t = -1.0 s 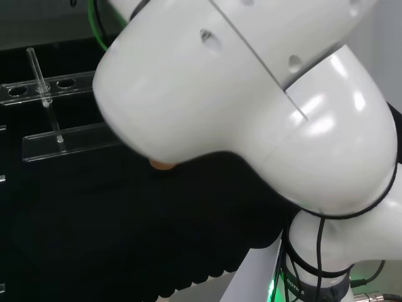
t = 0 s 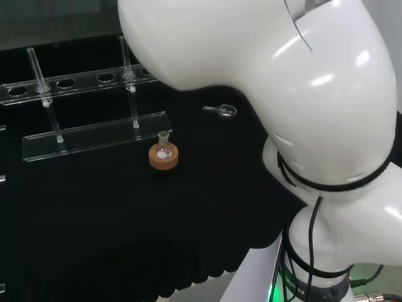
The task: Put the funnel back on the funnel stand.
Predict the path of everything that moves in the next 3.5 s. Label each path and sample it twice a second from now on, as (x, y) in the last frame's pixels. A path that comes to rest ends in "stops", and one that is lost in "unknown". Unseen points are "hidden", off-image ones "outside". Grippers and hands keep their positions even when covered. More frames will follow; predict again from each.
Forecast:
clear glass funnel: hidden hidden (147, 46) (144, 47) (145, 51) (147, 57) (148, 64) (149, 70)
robot's hand: (156, 27) (152, 31) (146, 39) (143, 41) (146, 46) (144, 48) (144, 50) (145, 34)

